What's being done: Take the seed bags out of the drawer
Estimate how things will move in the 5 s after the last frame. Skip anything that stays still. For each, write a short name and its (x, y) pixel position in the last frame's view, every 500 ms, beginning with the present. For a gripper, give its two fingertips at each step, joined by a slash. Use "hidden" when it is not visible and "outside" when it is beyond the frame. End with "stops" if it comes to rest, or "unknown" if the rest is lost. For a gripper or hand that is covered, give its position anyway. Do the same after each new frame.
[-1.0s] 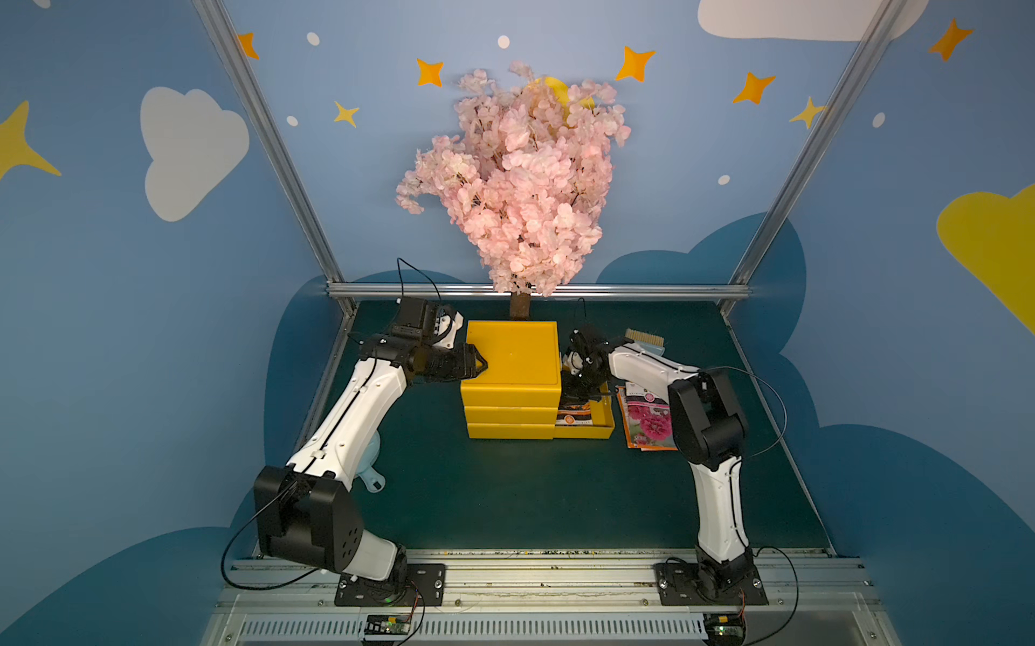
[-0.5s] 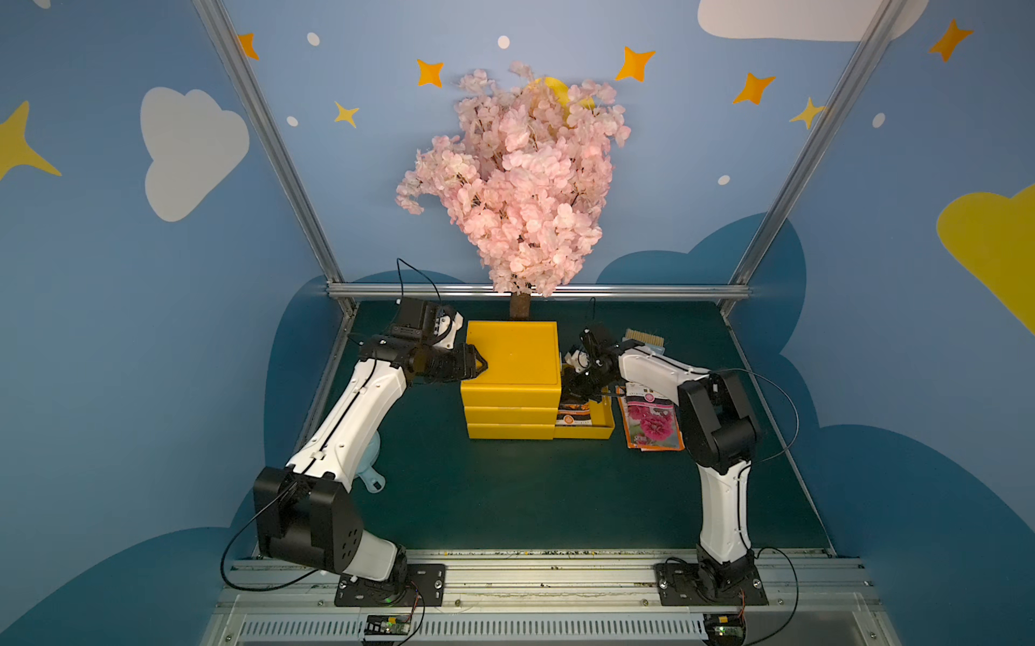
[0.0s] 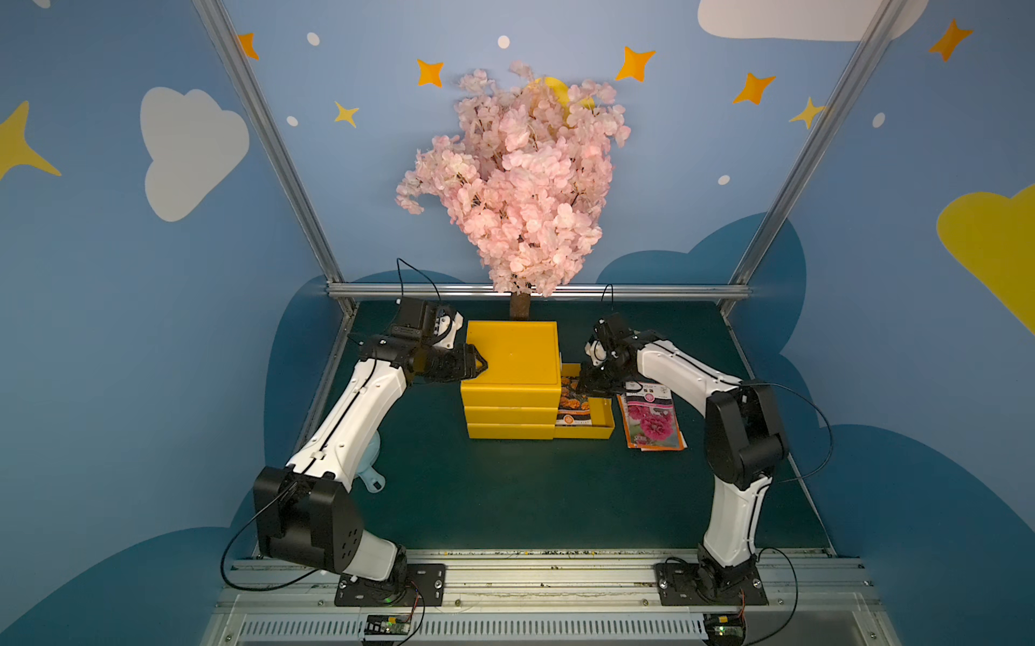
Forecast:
orange flower seed bag: (571, 401) (571, 401) (569, 401) (568, 399) (579, 394) (613, 380) (663, 392) (649, 412) stops
right gripper: (576, 392)/(577, 381) (574, 397)/(574, 384) (571, 397)/(571, 386) (572, 392)/(572, 386) (585, 380)/(585, 375) (624, 365)/(624, 360) (674, 375)/(674, 370) (665, 392)/(665, 386) (661, 397)/(661, 382) (629, 389)/(629, 377) (611, 391)/(611, 385)

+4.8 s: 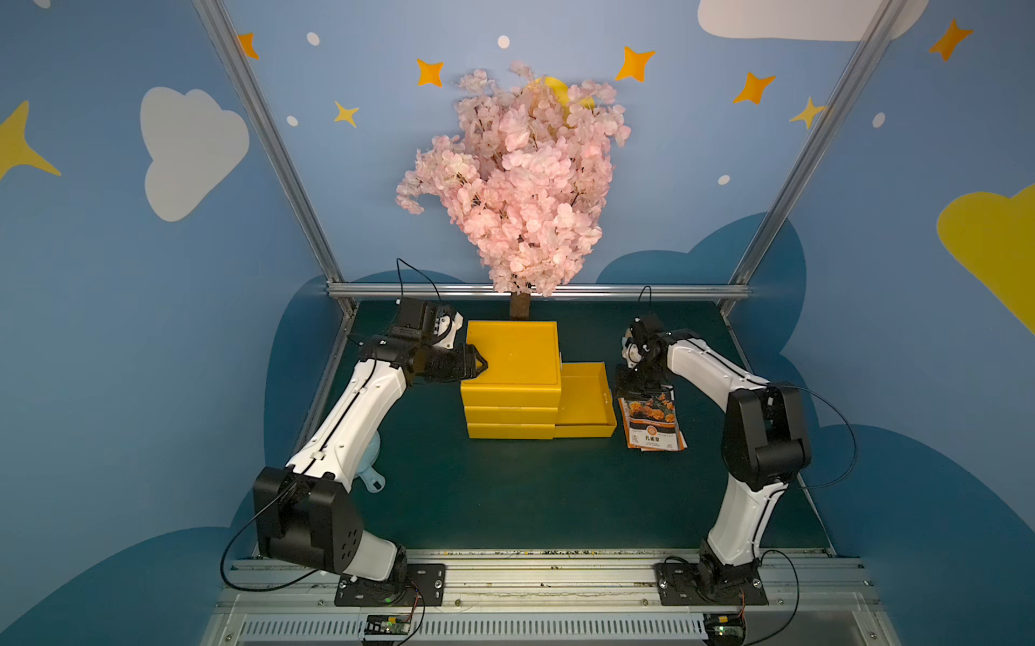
yellow plastic drawer: (569, 402) (558, 402) (531, 402) (519, 402) stops
left gripper: (487, 367)/(485, 360) (487, 367)/(485, 360) (487, 367)/(485, 360) (487, 367)/(485, 360) (487, 366)/(486, 359) (476, 366)/(474, 358) (444, 368)/(441, 356) (431, 388)/(428, 377) (423, 409)/(420, 401) (432, 410)/(429, 401) (440, 412)/(438, 402)
right gripper: (616, 392)/(616, 386) (602, 389)/(602, 383) (576, 391)/(576, 384) (567, 389)/(567, 382) (565, 387)/(565, 380) (583, 378)/(583, 371) (622, 358)/(622, 350) (640, 383)/(641, 374) (653, 413)/(655, 404) stops

